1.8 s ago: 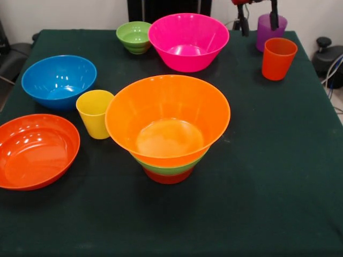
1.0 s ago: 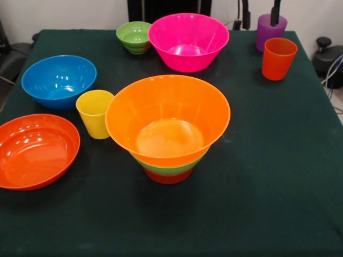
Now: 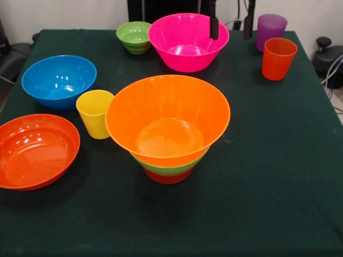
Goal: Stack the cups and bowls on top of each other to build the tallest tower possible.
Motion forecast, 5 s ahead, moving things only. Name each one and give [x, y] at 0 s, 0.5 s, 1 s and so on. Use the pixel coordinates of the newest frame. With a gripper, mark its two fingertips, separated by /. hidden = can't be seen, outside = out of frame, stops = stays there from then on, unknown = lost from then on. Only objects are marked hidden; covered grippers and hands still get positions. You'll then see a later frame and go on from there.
robot gripper: [214, 39]/[247, 39] [197, 56]/[232, 57] [180, 75]/[219, 76] [159, 88]/[204, 89] [122, 79]/[173, 80] [80, 77]/[135, 80] [42, 111]/[96, 115] [40, 139]/[90, 142] [46, 157]/[91, 161] [34, 171]/[75, 178] [32, 181]/[71, 188]

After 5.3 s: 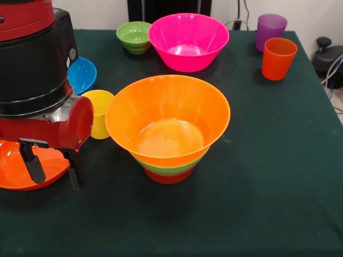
shallow red bowl: [33, 152] [33, 152] [33, 152] [33, 152] [33, 152] [33, 152] [33, 152] [32, 153] [26, 158] [25, 161] [28, 162]
robot gripper: [40, 183]/[79, 189] [61, 187]/[101, 193] [58, 179]/[97, 184] [42, 169]/[81, 174] [42, 169]/[79, 173] [45, 172]/[79, 176] [38, 178]/[67, 182] [38, 183]/[65, 187] [49, 182]/[76, 187] [52, 179]/[80, 183] [58, 177]/[86, 180]

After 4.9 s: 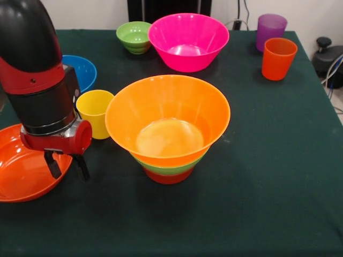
shallow red bowl: [27, 162] [29, 163] [29, 165] [26, 165] [17, 155] [8, 114] [14, 86] [36, 61] [59, 33] [101, 17] [127, 8]
robot gripper: [57, 178]/[85, 180] [61, 176]/[83, 179] [61, 176]/[71, 178] [56, 171]/[67, 172] [40, 144]/[52, 146] [26, 101]/[39, 104] [36, 70]/[50, 73] [63, 46]/[79, 49] outside outside outside

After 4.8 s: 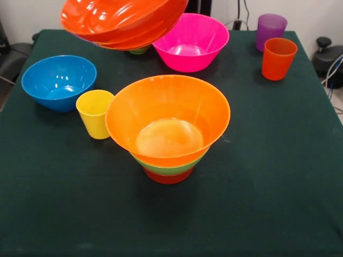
shallow red bowl: [125, 11] [130, 3] [101, 6] [100, 23] [109, 41] [120, 51] [130, 60] [148, 73] [158, 86] [156, 108] [157, 112]
robot gripper: outside outside outside [153, 13]/[167, 21] [160, 35]/[172, 43] [167, 51]/[178, 58] [176, 62]/[188, 69] [191, 75]/[202, 82] [201, 93]/[211, 99] [199, 116]/[208, 122] [199, 125]/[208, 131]

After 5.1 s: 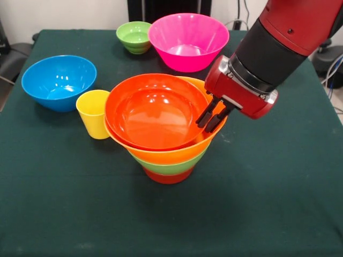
shallow red bowl: [158, 112] [157, 114] [159, 114] [161, 114] [167, 112] [176, 91] [189, 59] [202, 53] [226, 51] [259, 50] [290, 46]
robot gripper: [199, 126]/[208, 132] [198, 126]/[208, 132] [200, 126]/[210, 131] [203, 125]/[212, 131] [206, 118]/[216, 124] [217, 90]/[228, 97] [233, 53]/[246, 62] [247, 43]/[261, 53] [266, 43]/[279, 50] [301, 43]/[314, 48] outside

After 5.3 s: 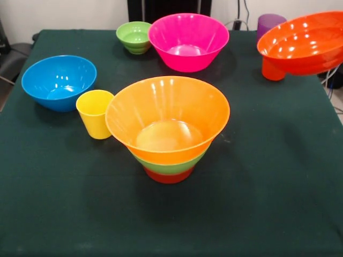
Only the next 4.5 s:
shallow red bowl: [312, 43] [295, 78] [277, 101] [263, 105] stops
robot gripper: outside [325, 88]/[336, 94] [311, 100]/[321, 106] [295, 111]/[304, 116] [292, 109]/[309, 119] [291, 103]/[317, 119] [283, 88]/[312, 104] [255, 66]/[286, 82] [238, 47]/[265, 62] [231, 31]/[258, 45]

